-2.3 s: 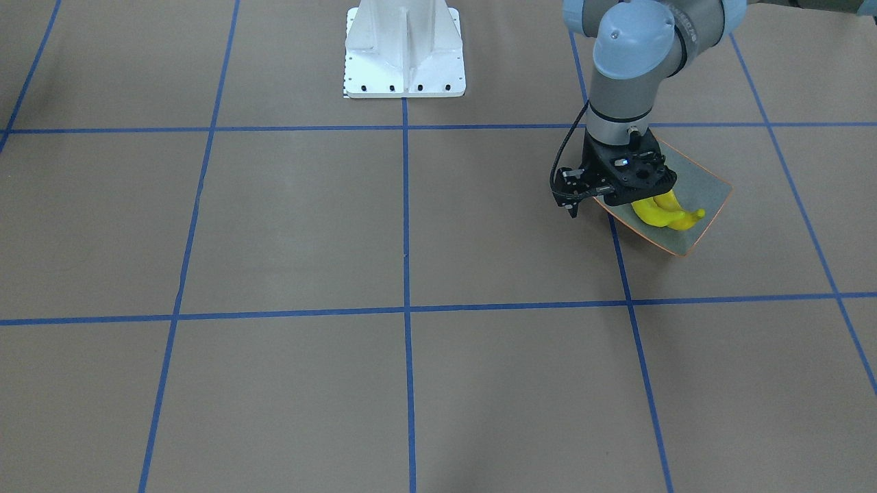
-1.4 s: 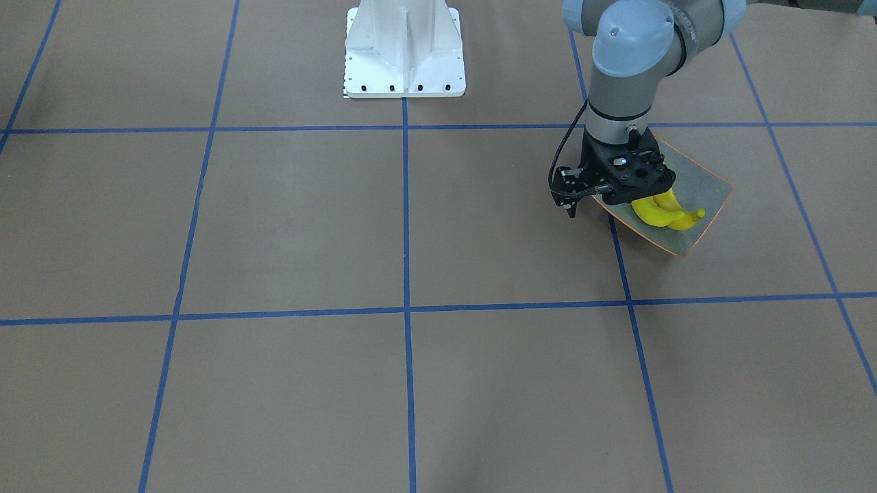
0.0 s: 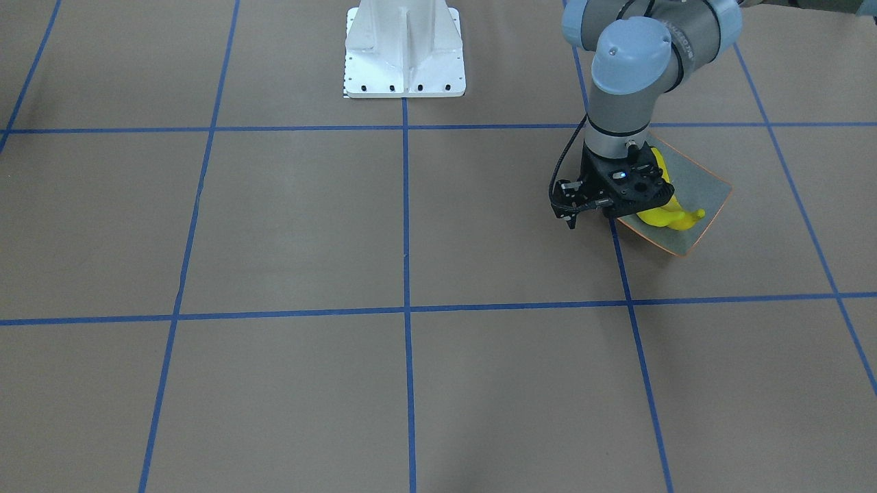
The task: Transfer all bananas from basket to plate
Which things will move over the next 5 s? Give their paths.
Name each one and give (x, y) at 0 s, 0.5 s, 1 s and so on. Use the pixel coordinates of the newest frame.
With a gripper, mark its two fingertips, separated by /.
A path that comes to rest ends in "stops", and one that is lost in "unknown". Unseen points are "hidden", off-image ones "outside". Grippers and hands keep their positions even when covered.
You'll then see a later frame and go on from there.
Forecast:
yellow banana: hidden hidden hidden hidden (101, 270) (147, 252) (223, 223) (292, 197) (305, 193) (318, 189) (327, 186)
robot's left gripper: (623, 211)/(572, 224) (614, 214)/(563, 227) (572, 214)/(523, 222) (478, 200)/(432, 196) (412, 184)/(369, 177) (387, 184)/(344, 177) (352, 180)/(307, 174) (342, 188)/(295, 183) (335, 187)/(287, 183) (333, 184)/(286, 179) (327, 185)/(289, 181)
robot's right gripper: outside outside outside outside (44, 245)/(29, 250) (196, 214)/(181, 220) (266, 185)/(252, 193) (301, 149)/(286, 160) (320, 137)/(306, 149) (323, 139)/(309, 151) (331, 137)/(316, 150)

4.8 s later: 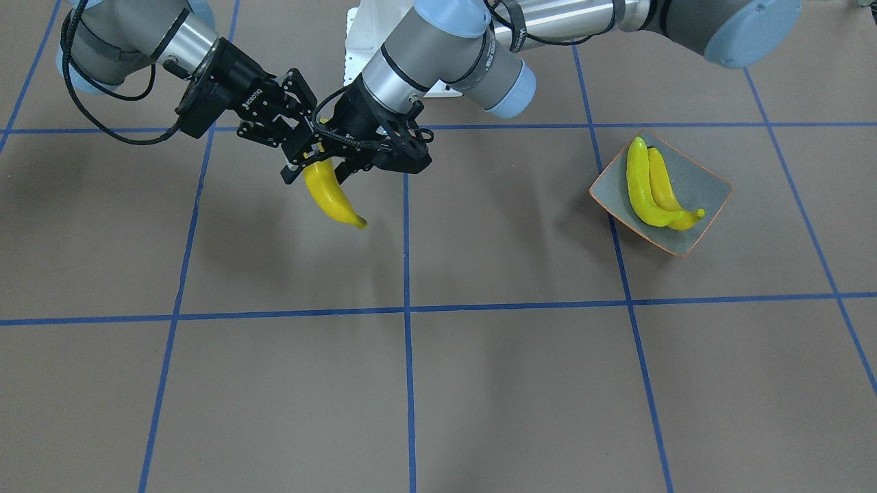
yellow banana: (326, 186) (329, 185) (390, 186) (459, 186) (532, 178) (604, 170) (641, 166) (641, 167) (641, 169) (649, 174) (654, 178)
robot's left gripper: (331, 183)/(286, 179) (319, 188)/(298, 186) (346, 194)/(325, 193) (458, 195)/(438, 193) (561, 188)/(538, 189) (632, 183)/(608, 188) (637, 181)/(615, 186) (640, 184)/(619, 190) (646, 189)/(623, 195) (654, 183)/(607, 196) (631, 176)/(578, 186)
robot's right gripper: (330, 138)/(315, 150) (331, 134)/(312, 150) (295, 121)/(260, 152) (253, 147)/(217, 172) (241, 171)/(203, 191) (237, 180)/(200, 199) (237, 182)/(199, 200) (237, 183)/(200, 201) (237, 187)/(200, 204) (239, 187)/(202, 205) (224, 190)/(187, 207)

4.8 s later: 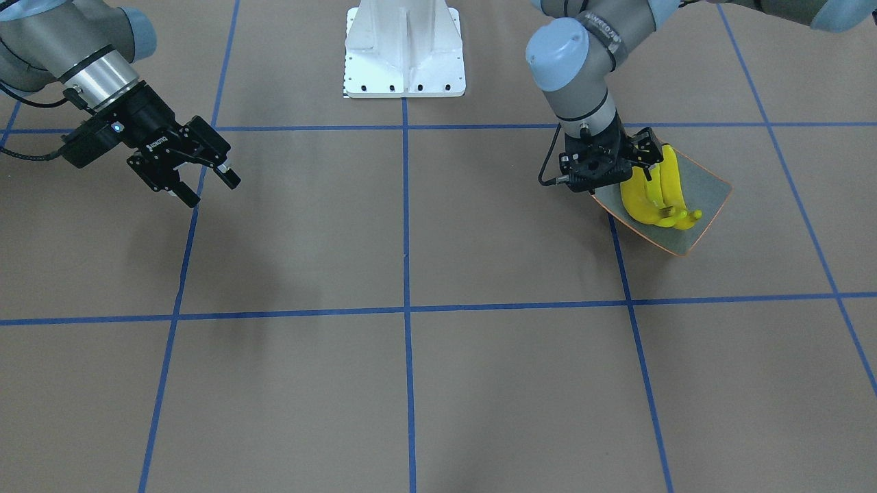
robot's left gripper: (647, 179)/(595, 191) (595, 178)/(541, 182) (564, 184)/(510, 185) (559, 185)/(504, 183) (562, 184)/(508, 181) (568, 184)/(514, 183) (569, 185)/(515, 184) (569, 185)/(516, 183) (571, 184)/(518, 183) (570, 183)/(517, 182) (554, 185)/(501, 183)
robot's right gripper: (236, 188)/(199, 205) (162, 206)/(123, 217) outside outside outside outside outside outside outside outside outside

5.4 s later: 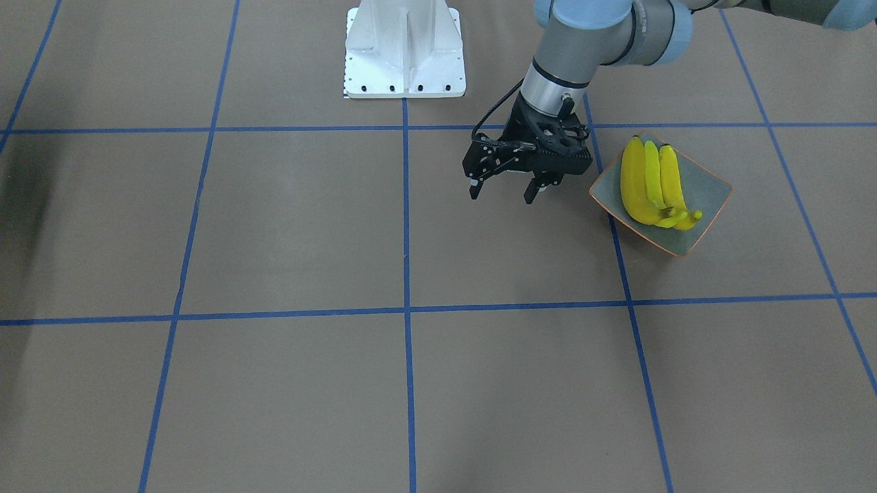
yellow banana: hidden hidden (207, 246) (265, 221) (323, 196) (336, 187) (343, 181) (351, 177) (384, 180) (477, 186) (570, 191)
robot's left gripper: (524, 201)/(473, 196) (465, 194)/(415, 182) (413, 165)/(363, 145) (377, 141)/(325, 115) (374, 146)/(323, 121) (368, 151)/(316, 125) (364, 153)/(316, 130) (350, 152)/(328, 142) (370, 161)/(348, 151) (449, 162)/(428, 155) (554, 170)/(531, 169)
robot's right gripper: outside (87, 252)/(68, 261) (211, 233)/(192, 241) (301, 207)/(281, 215) (331, 184)/(312, 192) (344, 167)/(325, 175) (350, 158)/(330, 168) (351, 154)/(327, 167) (322, 144)/(278, 169) (241, 180)/(199, 197) (202, 206)/(160, 218)

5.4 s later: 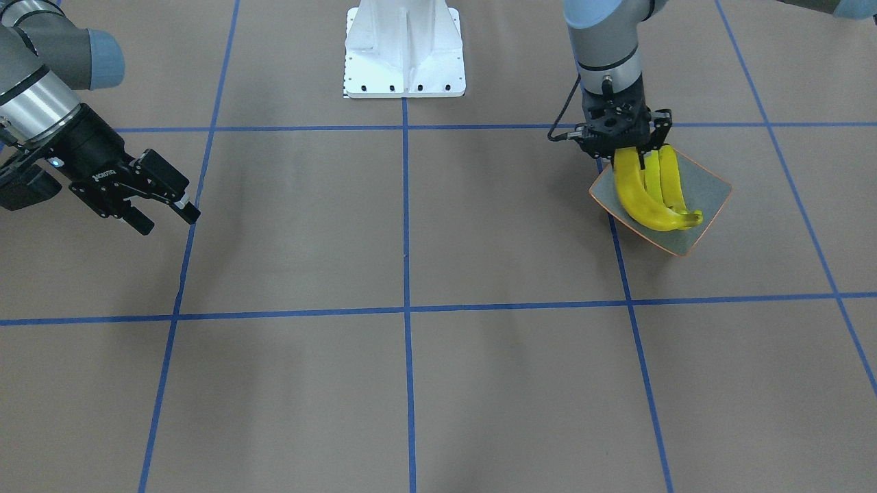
yellow banana: (640, 196) (722, 190) (716, 189) (709, 189) (707, 188) (700, 187) (696, 183) (693, 179) stops
robot's left gripper: (641, 167)/(617, 169) (732, 158)/(709, 162) (729, 155)/(709, 156) (727, 156)/(708, 157) (729, 155)/(710, 156) (735, 151)/(697, 152) (713, 143)/(665, 145) (667, 145)/(614, 147) (643, 164)/(583, 163) (708, 219)/(643, 213) (808, 255)/(747, 244)
robot's right gripper: (196, 221)/(154, 231) (193, 232)/(150, 241) (194, 232)/(151, 242) (197, 231)/(154, 241) (198, 231)/(155, 240) (200, 230)/(156, 240) (200, 229)/(157, 239) (188, 231)/(145, 241) (117, 248)/(69, 254) (33, 254)/outside outside

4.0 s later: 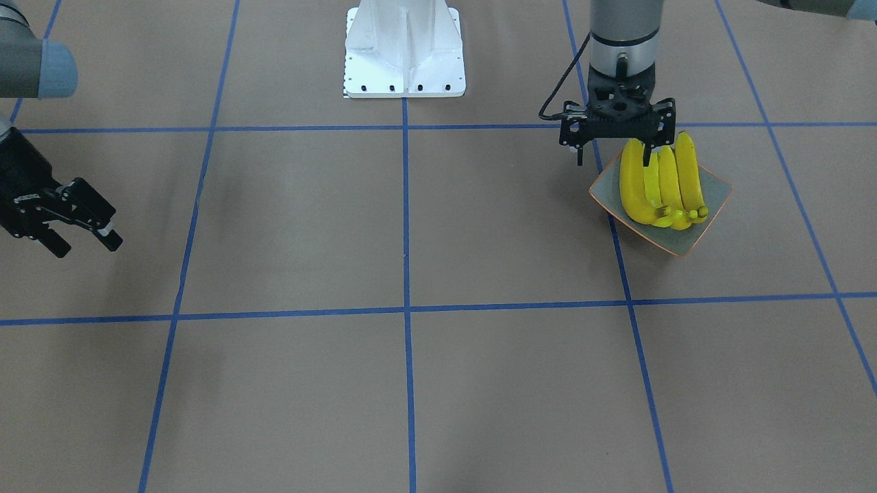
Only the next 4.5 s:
robot's left gripper: (642, 164)/(583, 163) (707, 219)/(642, 213) (808, 255)/(747, 244) (846, 247)/(789, 237) (860, 244)/(802, 232) stops
robot's right gripper: (118, 247)/(70, 254) (34, 254)/outside outside outside outside stops

